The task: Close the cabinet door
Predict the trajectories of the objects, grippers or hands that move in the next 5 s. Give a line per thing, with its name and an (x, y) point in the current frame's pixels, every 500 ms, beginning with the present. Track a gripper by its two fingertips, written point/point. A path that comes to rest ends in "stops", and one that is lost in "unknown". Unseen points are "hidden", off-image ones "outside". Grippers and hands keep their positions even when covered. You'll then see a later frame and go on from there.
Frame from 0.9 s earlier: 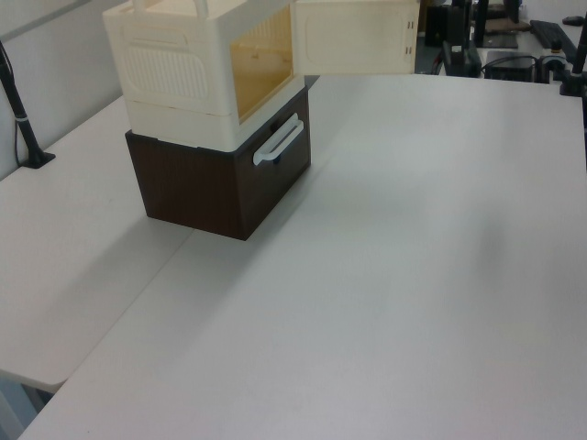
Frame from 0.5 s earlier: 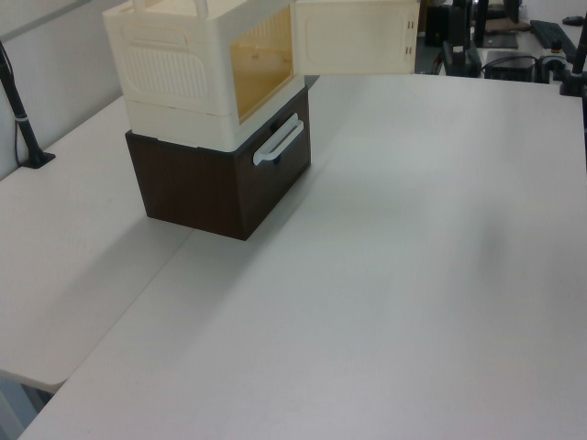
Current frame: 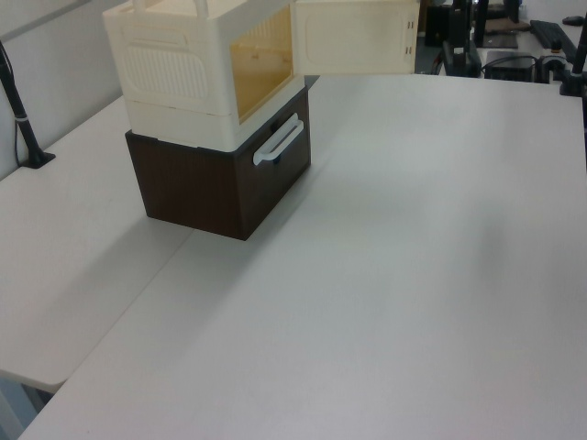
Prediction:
cream cabinet door with orange handle: (356, 37) (356, 37) (356, 37) (356, 37) (354, 40) (341, 52) (300, 60) (278, 63) (268, 62) (263, 59) (263, 60)
gripper: (464, 52)/(459, 66) (466, 59)/(466, 60) (474, 25)/(475, 26) (426, 14)/(429, 17) (392, 30)/(396, 34) (365, 49)/(368, 53) (332, 81)/(333, 85) (284, 88)/(281, 91) (266, 69)/(263, 71) (259, 65)/(256, 67) (274, 75)/(271, 77)

